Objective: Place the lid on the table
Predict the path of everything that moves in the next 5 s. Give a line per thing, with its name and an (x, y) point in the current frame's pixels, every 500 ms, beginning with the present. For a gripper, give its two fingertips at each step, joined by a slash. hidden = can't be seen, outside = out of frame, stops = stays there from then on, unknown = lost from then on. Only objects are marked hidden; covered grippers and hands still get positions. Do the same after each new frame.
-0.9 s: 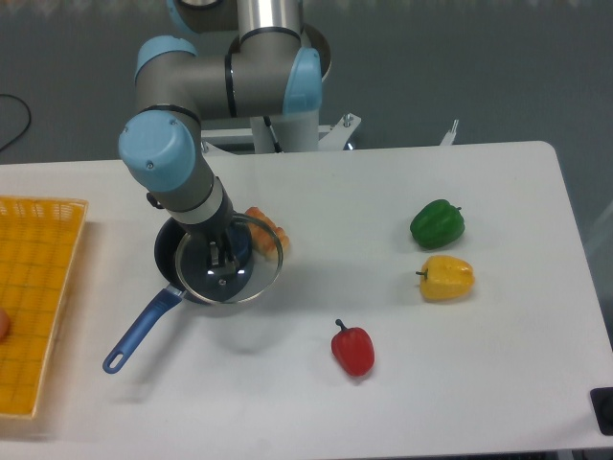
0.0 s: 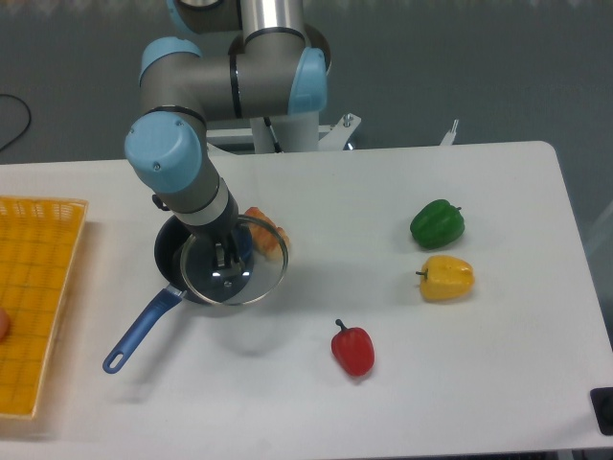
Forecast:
glass lid with blue knob: (235, 260) (241, 261) (252, 261) (276, 260) (298, 260) (309, 260) (313, 264) (319, 265) (321, 271) stops
gripper: (238, 266)/(234, 231) (246, 266)/(241, 232) (255, 268)/(249, 234) (281, 266)/(275, 232) (305, 265)/(297, 231) (315, 267)/(307, 234) (318, 270)/(311, 237) (325, 273)/(318, 241) (327, 279)/(319, 247) (327, 283)/(319, 251) (329, 284)/(322, 251)

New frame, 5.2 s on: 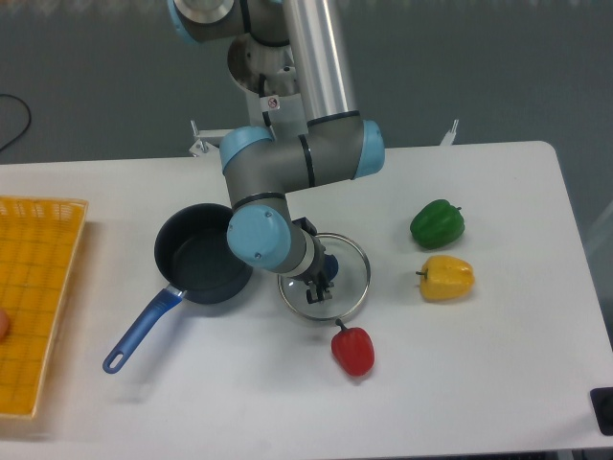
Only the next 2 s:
gripper: (329, 284)/(322, 252) (327, 286)/(319, 253) (325, 288)/(317, 254) (324, 289)/(316, 255) (323, 298)/(312, 251)

